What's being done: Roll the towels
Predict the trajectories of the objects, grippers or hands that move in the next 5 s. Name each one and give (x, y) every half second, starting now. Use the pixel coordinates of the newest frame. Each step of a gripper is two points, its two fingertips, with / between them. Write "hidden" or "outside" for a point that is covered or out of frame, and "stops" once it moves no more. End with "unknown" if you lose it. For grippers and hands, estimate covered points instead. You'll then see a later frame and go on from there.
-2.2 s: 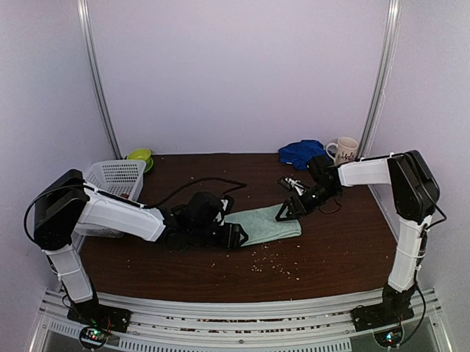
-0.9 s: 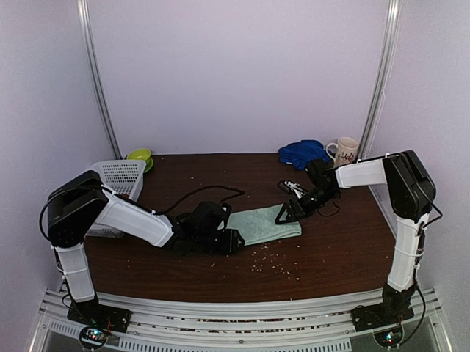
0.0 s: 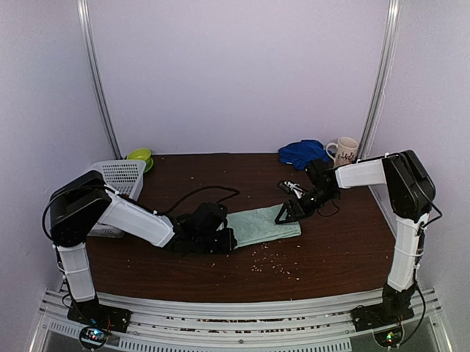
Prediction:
light green towel: (260, 226) (259, 227) (260, 227) (260, 227) (260, 227) (260, 226) (260, 226) (260, 226) (259, 224) (255, 221) (251, 219)
robot's left gripper: (235, 243)/(236, 243) (228, 243)/(231, 243) (212, 231)/(233, 231) (220, 218)/(230, 219) (237, 215)/(239, 216) (237, 222)/(238, 223) (224, 216)/(241, 220) (235, 227)/(261, 231) (237, 236)/(263, 238) (224, 219)/(249, 223) (226, 189)/(249, 198)
robot's right gripper: (277, 222)/(287, 219) (277, 221)/(287, 218) (282, 223)/(291, 218) (286, 217)/(294, 212) (289, 228)/(295, 225) (290, 232)/(296, 230) (291, 229)/(298, 226) (300, 204)/(312, 195) (304, 193)/(320, 184) (304, 192)/(321, 184) (304, 196)/(321, 187)

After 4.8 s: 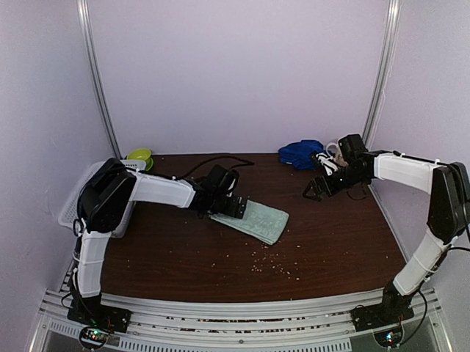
light green towel: (251, 219) (251, 219) (251, 219) (251, 220) (246, 224) (239, 229) (239, 229) (239, 229) (240, 229) (242, 227) (245, 226)
robot's left gripper: (222, 202)/(246, 209) (234, 191)/(258, 199) (259, 209)/(283, 221) (254, 213)/(278, 226) (238, 228)/(261, 245) (216, 210)/(241, 226) (206, 180)/(231, 188) (220, 187)/(241, 197) (224, 193)/(244, 203) (229, 191)/(248, 201) (247, 186)/(267, 200)
robot's right gripper: (304, 195)/(321, 187) (306, 193)/(325, 185) (318, 188)/(338, 183) (317, 188)/(338, 183) (316, 188)/(335, 183) (312, 189)/(331, 185) (277, 225)/(282, 219) (267, 253)/(262, 252) (264, 254)/(264, 256) (267, 248)/(266, 245) (282, 227)/(287, 206)

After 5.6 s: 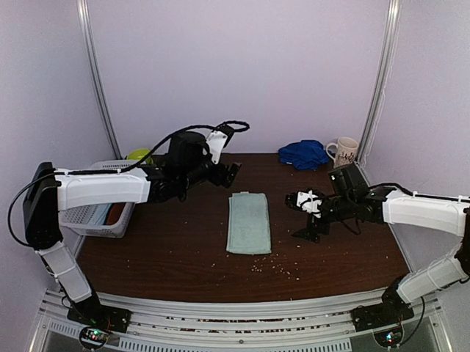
light green towel: (248, 224) (248, 224) (248, 224) (248, 224) (251, 223) (253, 225) (255, 227) (256, 228) stops
robot's left gripper: (216, 150)/(241, 167) (209, 203)/(223, 230) (221, 221)/(227, 253) (226, 231)/(229, 263) (232, 242)/(233, 268) (242, 244)/(242, 264) (244, 258)/(244, 258) (247, 260)/(247, 261) (244, 258)/(244, 262) (243, 256)/(243, 261) (240, 254)/(239, 269)
robot's right gripper: (291, 235)/(295, 204) (271, 259)/(268, 230) (266, 258)/(265, 238) (266, 250)/(266, 249) (271, 246)/(271, 246) (271, 253)/(271, 252) (274, 252)/(274, 252) (278, 253)/(278, 252) stops

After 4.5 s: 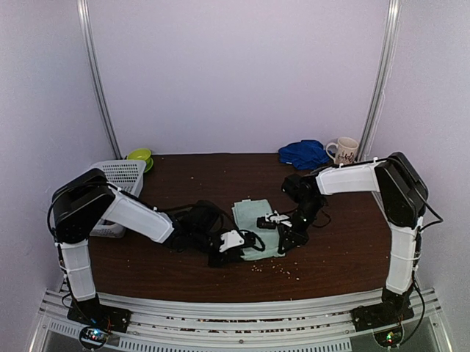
robot's left gripper: (243, 256)/(243, 261) (240, 254)/(239, 269) (245, 258)/(244, 263) (246, 264)/(246, 264) (248, 264)/(248, 264) (248, 262)/(248, 262) (245, 259)/(245, 259) (243, 257)/(243, 257) stops
robot's right gripper: (280, 252)/(280, 252) (280, 252)/(279, 251) (280, 252)/(280, 252) (282, 253)/(282, 253) (281, 253)/(281, 253) (280, 250)/(281, 246) (284, 234)/(287, 221) (304, 246)/(301, 218) (288, 261)/(282, 241) (277, 258)/(273, 245) (271, 250)/(269, 238)

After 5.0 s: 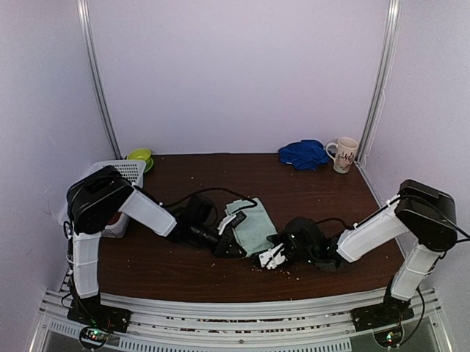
light green towel: (253, 228) (245, 225) (242, 226) (236, 231) (237, 239) (239, 242) stops
robot's left gripper: (244, 255)/(244, 255) (241, 254)/(243, 256) (212, 240)/(223, 254) (194, 239)/(205, 269) (214, 250)/(219, 281) (230, 259)/(232, 281) (233, 262)/(234, 273) (235, 270)/(236, 271) (237, 271)/(237, 272) (234, 269)/(234, 270) (231, 272)/(232, 272)
robot's right gripper: (271, 250)/(268, 238) (265, 246)/(264, 242) (261, 249)/(260, 247) (251, 256)/(251, 254) (253, 264)/(252, 262) (256, 267)/(255, 266) (256, 267)/(255, 266) (260, 268)/(257, 262) (283, 250)/(278, 231) (284, 257)/(278, 233) (270, 269)/(262, 249)

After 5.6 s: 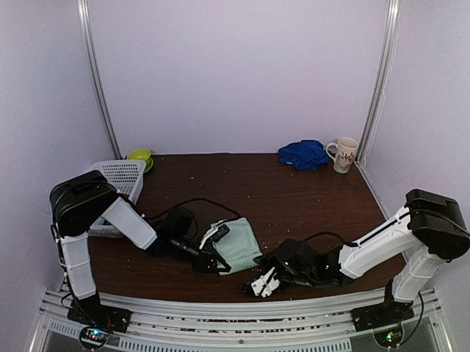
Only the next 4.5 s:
robot's left gripper: (229, 269)/(229, 269) (229, 268)/(229, 268) (225, 263)/(227, 266) (194, 239)/(203, 254) (194, 251)/(202, 272) (209, 259)/(214, 282) (220, 264)/(222, 282) (224, 271)/(224, 272) (227, 272)/(227, 273) (228, 264)/(228, 265)
robot's right gripper: (260, 274)/(255, 260) (251, 265)/(249, 260) (248, 262)/(247, 259) (246, 270)/(245, 267) (241, 270)/(240, 268) (242, 269)/(241, 268) (242, 270)/(242, 269) (244, 271)/(243, 267) (265, 247)/(261, 236) (277, 256)/(270, 237)

